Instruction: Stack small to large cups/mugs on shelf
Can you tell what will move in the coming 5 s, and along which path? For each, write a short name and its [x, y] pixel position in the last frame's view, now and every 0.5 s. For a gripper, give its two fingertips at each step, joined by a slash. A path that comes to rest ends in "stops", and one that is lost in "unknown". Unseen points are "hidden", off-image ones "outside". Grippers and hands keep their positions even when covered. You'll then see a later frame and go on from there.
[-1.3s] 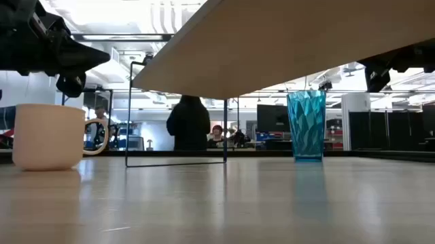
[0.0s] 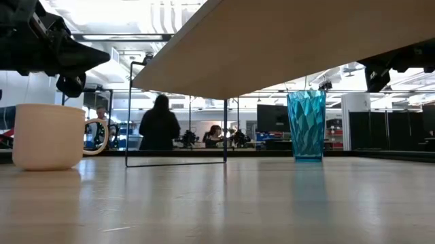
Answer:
right gripper: [336, 56]/[338, 58] [336, 56]/[338, 58] [337, 56]/[339, 58] [337, 53]/[339, 56] [338, 45]/[341, 47] outside outside outside outside outside outside

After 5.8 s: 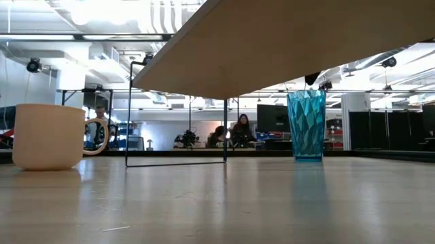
blue faceted tumbler: [307, 125] [307, 125] [307, 125] [303, 121] [287, 105] hidden hidden hidden hidden hidden hidden
right gripper: [308, 84]/[311, 85] [306, 85]/[309, 86] [302, 96]/[305, 96] [298, 94]/[301, 94] [287, 76]/[290, 76] outside outside outside outside outside outside

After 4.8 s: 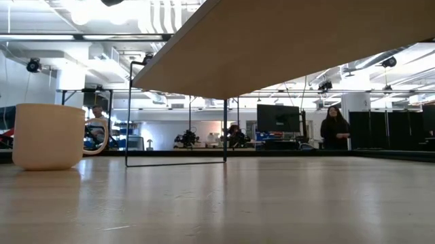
blue faceted tumbler: hidden [223, 23] [215, 27] [213, 28] stops
left gripper: outside outside outside outside outside [86, 24]/[100, 26] [79, 40]/[82, 40] [95, 34]/[98, 34] [103, 34]/[107, 34] stops

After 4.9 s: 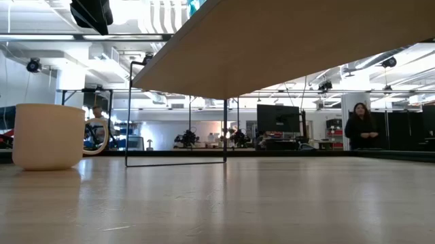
left gripper: [104, 35]/[107, 35] [109, 31]/[112, 31] [111, 30]/[114, 30] [113, 29]/[116, 28] [113, 28]/[117, 28] [117, 26]/[120, 25] [123, 21]/[126, 20] [126, 18]/[128, 17] [127, 16]/[130, 16] [129, 14]/[132, 14] [136, 11]/[140, 11]

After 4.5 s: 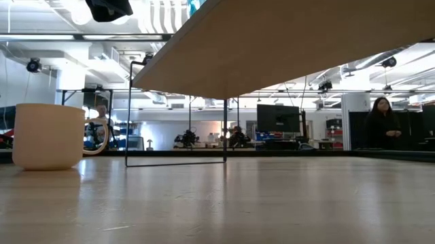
blue faceted tumbler: [211, 28] [211, 28] [211, 28] [211, 28] [211, 28] [212, 27] [213, 26] [215, 24] [219, 20] stops
left gripper: [129, 14]/[132, 14] [136, 11]/[140, 11] [144, 7]/[147, 8] [151, 4]/[155, 5] outside outside outside outside outside outside outside

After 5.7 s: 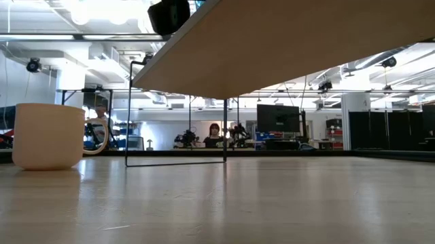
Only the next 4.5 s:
left gripper: outside outside outside outside outside outside [54, 23]/[71, 26] [53, 74]/[57, 74] [58, 102]/[62, 100] [64, 111]/[67, 110]

